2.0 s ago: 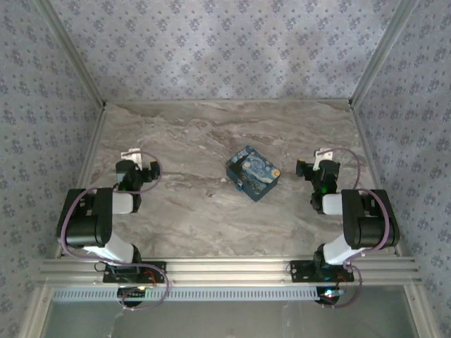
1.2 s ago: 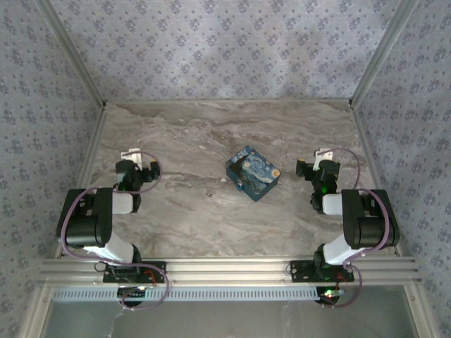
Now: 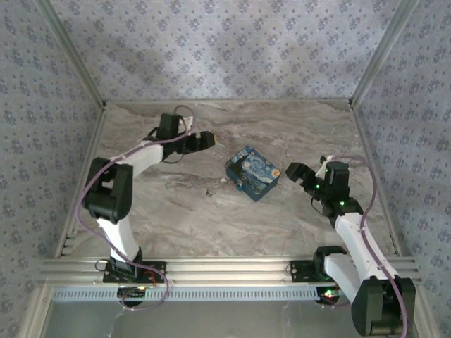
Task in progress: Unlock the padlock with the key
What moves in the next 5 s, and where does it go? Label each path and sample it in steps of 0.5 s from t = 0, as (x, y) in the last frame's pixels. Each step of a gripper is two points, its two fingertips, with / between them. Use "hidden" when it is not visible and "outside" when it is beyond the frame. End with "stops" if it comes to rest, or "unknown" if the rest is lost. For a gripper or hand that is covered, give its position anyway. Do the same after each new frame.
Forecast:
blue Starry Night tin box: (253, 173) (253, 173) (247, 172) (239, 165) (235, 161) stops
small blue padlock: (239, 187) (239, 187) (238, 188) (236, 183) (234, 179) stops
robot's left gripper: (200, 146)/(214, 141) (231, 154)/(240, 151) (227, 165)/(234, 163) (213, 166)/(221, 163) (209, 162)/(218, 157) (194, 169)/(205, 164) (201, 193)/(211, 191) (203, 193)/(209, 192) (207, 193)/(207, 193) (202, 188)/(202, 188) (215, 159)/(215, 159)
robot's right gripper: (289, 168)/(304, 179) (275, 181)/(288, 193) (263, 170)/(273, 178) (249, 152)/(258, 158) (245, 150)/(257, 157) (255, 149)/(269, 153) (258, 172)/(274, 175) (260, 174)/(275, 177) (262, 174)/(277, 177) (262, 172)/(277, 175) (253, 159)/(266, 160)

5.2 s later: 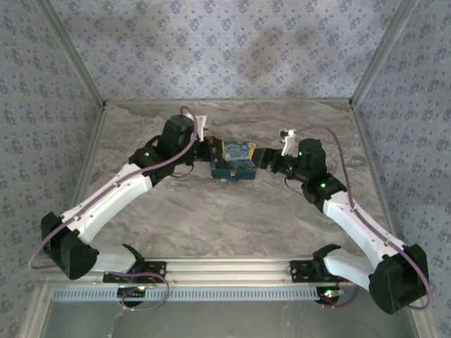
small metal keys on ring: hidden (231, 142) (236, 138) (237, 138) (238, 140) (239, 140) (241, 141) (243, 143) (245, 144) stops
robot's left gripper: (223, 146)/(223, 146) (231, 132)/(231, 132) (234, 131)/(234, 131) (235, 133)/(235, 133) (238, 135)/(238, 135) (238, 136)/(238, 136) (229, 138)/(233, 138) (239, 144)/(241, 145) stops
robot's right gripper: (250, 152)/(260, 152) (245, 139)/(247, 137) (240, 140)/(241, 137) (235, 144)/(236, 140) (235, 144)/(236, 141) (236, 143)/(236, 143) (245, 138)/(245, 138) (246, 136)/(246, 136) (246, 136)/(246, 136) (247, 137)/(247, 137) (261, 142)/(265, 140)

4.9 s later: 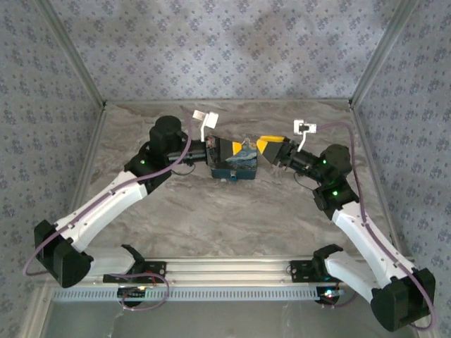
small metal keys on ring: (246, 144) (246, 161) (245, 168) (245, 168) (245, 162) (244, 157) stops
robot's left gripper: (240, 147)/(240, 147) (239, 164)/(239, 164) (241, 169)/(241, 169) (241, 170)/(241, 170) (239, 169)/(239, 169) (233, 156)/(237, 156) (240, 153)/(242, 153) (240, 153)/(243, 154) (238, 153)/(242, 153) (240, 154)/(243, 154) (242, 155)/(242, 155)
robot's right gripper: (258, 142)/(261, 139) (257, 152)/(262, 150) (248, 163)/(251, 160) (246, 166)/(247, 164) (246, 166)/(246, 166) (246, 159)/(246, 159) (245, 154)/(245, 154) (245, 153)/(245, 153) stops

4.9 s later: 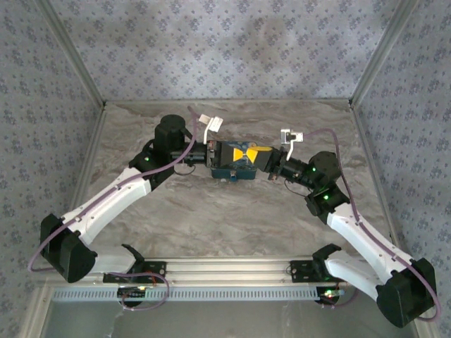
small blue padlock: (233, 179) (233, 179) (233, 179) (233, 179) hidden hidden (233, 179) (233, 179) (239, 175) stops
small metal keys on ring: (245, 154) (245, 159) (245, 160) (245, 161) (241, 168) (237, 177) hidden hidden hidden (250, 180) (249, 179)
robot's left gripper: (242, 155)/(242, 155) (242, 159)/(242, 159) (241, 160)/(241, 160) (242, 161)/(242, 161) (238, 157)/(242, 158) (219, 175)/(233, 176) (211, 191)/(230, 192) (223, 179)/(242, 183) (235, 176)/(249, 180) (238, 175)/(250, 179) (240, 176)/(248, 179)
robot's right gripper: (248, 151)/(248, 151) (249, 154)/(251, 152) (246, 160)/(247, 158) (246, 161)/(246, 161) (247, 162)/(247, 162) (258, 143)/(259, 143) (255, 127)/(255, 127) (254, 129)/(255, 129) (252, 134)/(252, 134) stops

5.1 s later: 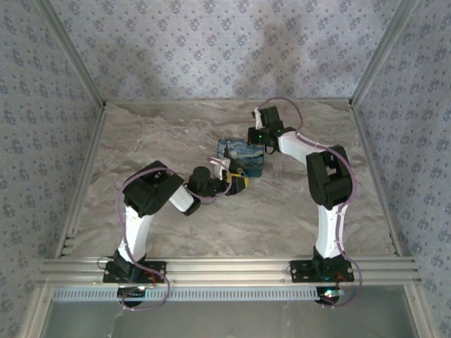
robot's left gripper: (240, 177)/(248, 179) (241, 178)/(248, 180) (233, 177)/(245, 180) (241, 177)/(251, 180) (242, 177)/(253, 181) (241, 176)/(252, 179) (240, 176)/(252, 180) (245, 179)/(254, 183) (247, 179)/(254, 182) (246, 178)/(255, 181) (247, 177)/(257, 179)
robot's right gripper: (251, 135)/(251, 135) (251, 135)/(251, 135) (250, 136)/(251, 135) (249, 135)/(249, 135) (254, 134)/(254, 134) (273, 136)/(274, 136) (272, 140)/(272, 140) (269, 140)/(269, 140) stops

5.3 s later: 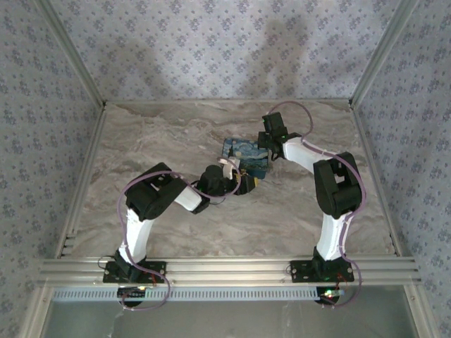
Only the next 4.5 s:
robot's left gripper: (248, 178)/(257, 180) (245, 179)/(254, 180) (244, 179)/(253, 181) (246, 179)/(254, 181) (246, 179)/(253, 180) (244, 178)/(251, 178) (245, 178)/(252, 178) (242, 178)/(246, 178) (241, 179)/(244, 179) (239, 178)/(242, 178)
robot's right gripper: (267, 139)/(267, 139) (268, 141)/(269, 141) (276, 146)/(276, 147) (270, 147)/(271, 147) (270, 147)/(270, 147) (268, 147)/(268, 147) (267, 147)/(267, 147) stops

